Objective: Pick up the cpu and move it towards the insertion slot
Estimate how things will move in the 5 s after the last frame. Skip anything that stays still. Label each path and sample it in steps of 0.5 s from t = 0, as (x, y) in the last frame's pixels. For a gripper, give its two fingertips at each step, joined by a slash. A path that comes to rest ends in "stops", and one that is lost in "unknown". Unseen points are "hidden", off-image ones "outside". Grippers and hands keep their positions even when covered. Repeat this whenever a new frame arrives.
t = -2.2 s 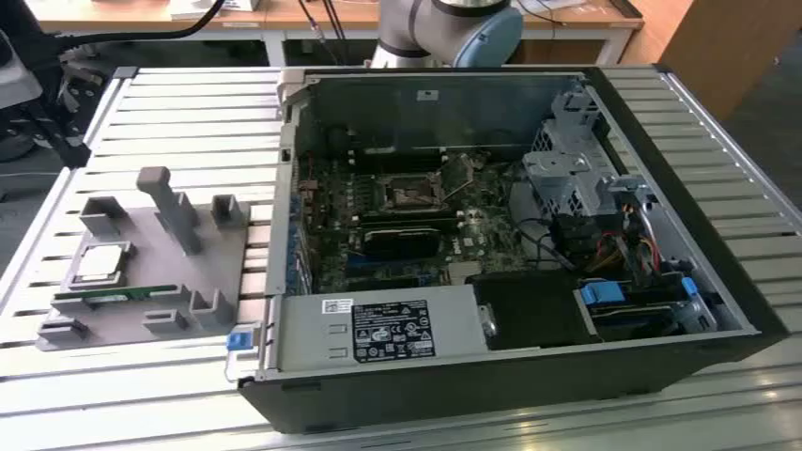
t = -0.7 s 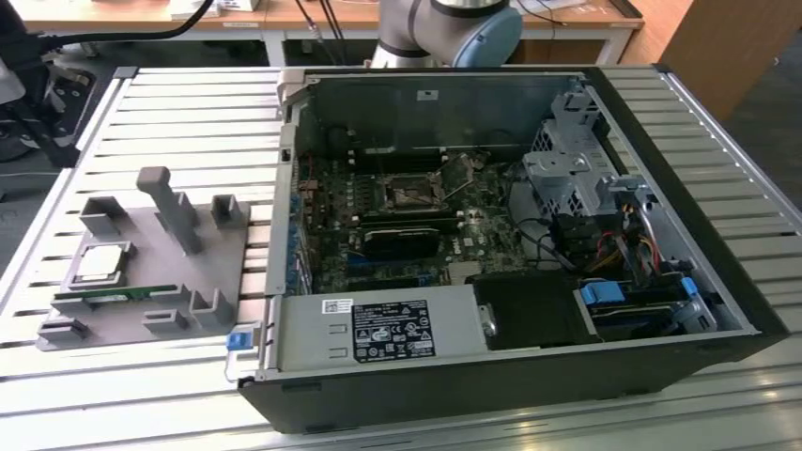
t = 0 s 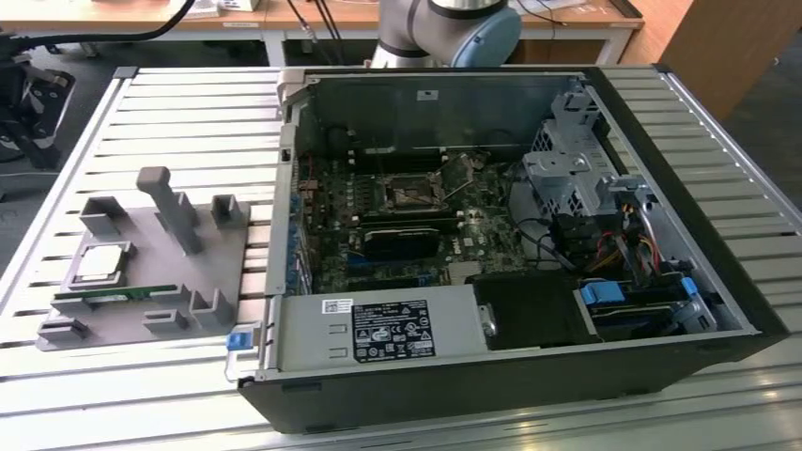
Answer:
gripper: (56, 161)/(55, 161) (42, 163)/(41, 163) (27, 164)/(27, 164) (22, 165)/(21, 165) (33, 166)/(12, 167) (43, 172)/(3, 174) (54, 179)/outside (60, 183)/outside (63, 188)/outside (67, 193)/(4, 197) (69, 196)/(7, 200)

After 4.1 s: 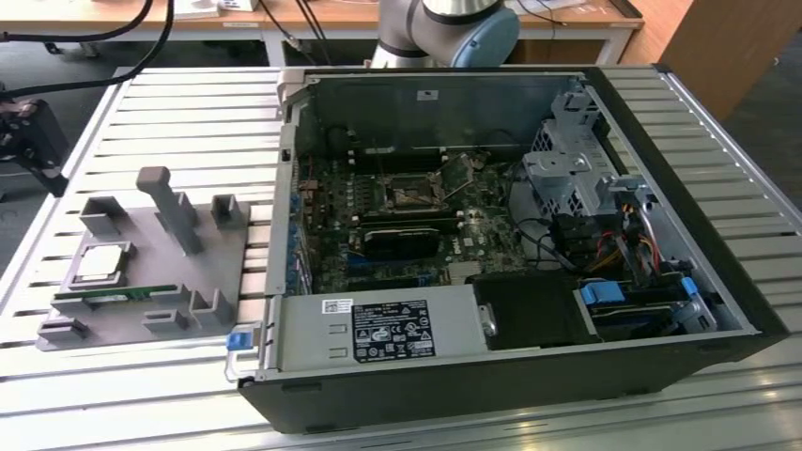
gripper: (64, 189)/(0, 193) (67, 194)/(4, 198) (71, 197)/(8, 201) (75, 201)/(14, 205) (80, 207)/(20, 211) (84, 212)/(24, 217) (88, 217)/(29, 222) (91, 221)/(33, 225) (93, 224)/(36, 228) (96, 227)/(39, 231) (98, 230)/(42, 234)

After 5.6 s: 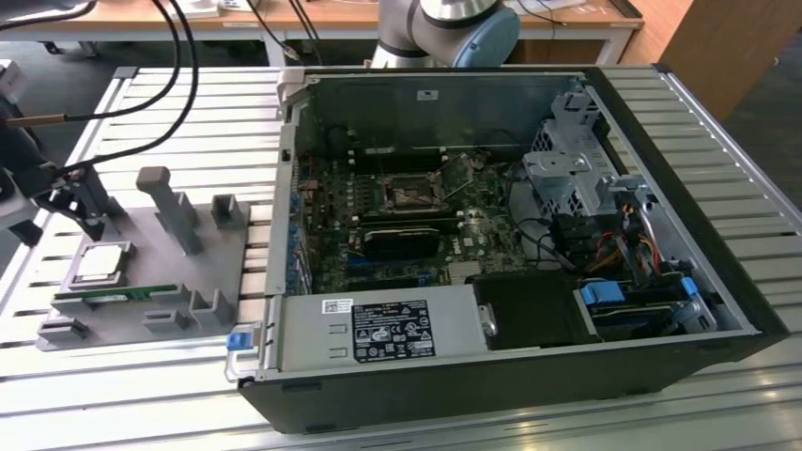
gripper: (101, 232)/(45, 237) (102, 234)/(47, 239) (103, 235)/(48, 240) (104, 237)/(49, 242) (106, 240)/(52, 244) (109, 243)/(55, 247) (112, 245)/(58, 250) (115, 248)/(62, 254) (117, 251)/(65, 256) stops

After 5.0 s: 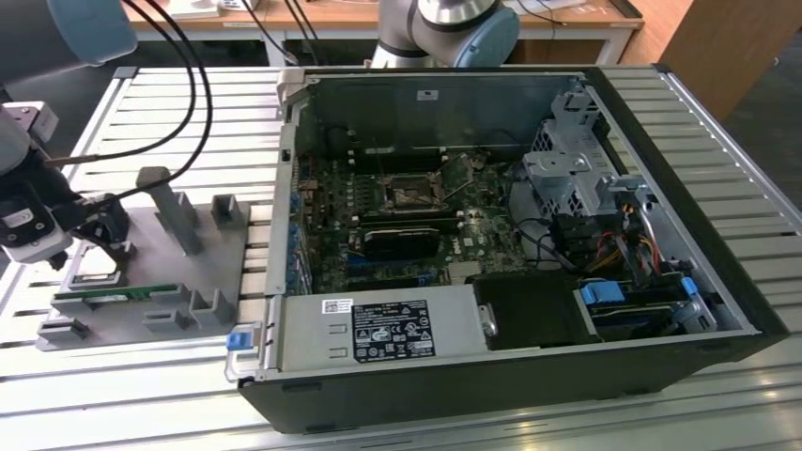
gripper: (122, 255)/(70, 260) (124, 256)/(73, 261) (126, 257)/(75, 262) (128, 258)/(77, 263) (129, 258)/(79, 262) stops

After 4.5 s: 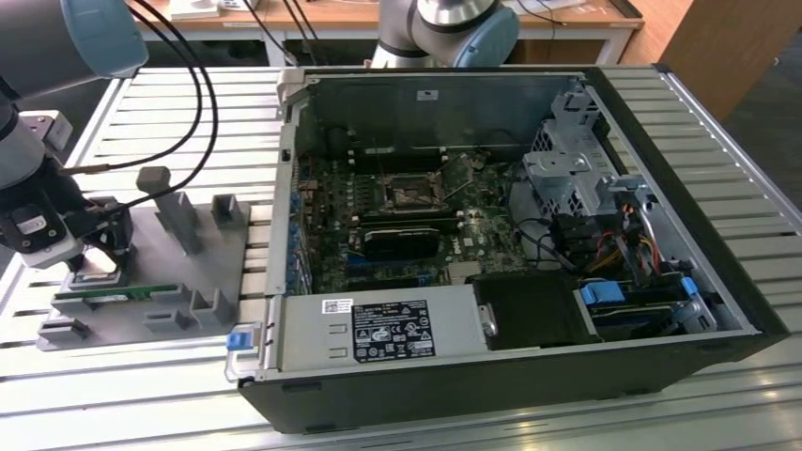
square silver CPU: (99, 261) (96, 258) (94, 256) (92, 254) (88, 251) (85, 248) (83, 246) (82, 245) stops
gripper: (124, 260)/(87, 263) (122, 257)/(84, 260) (121, 255)/(83, 258) (119, 253)/(81, 256) (117, 251)/(79, 254) (115, 249)/(76, 252) (113, 247)/(74, 250) (112, 246)/(73, 249) (111, 244)/(72, 247) stops

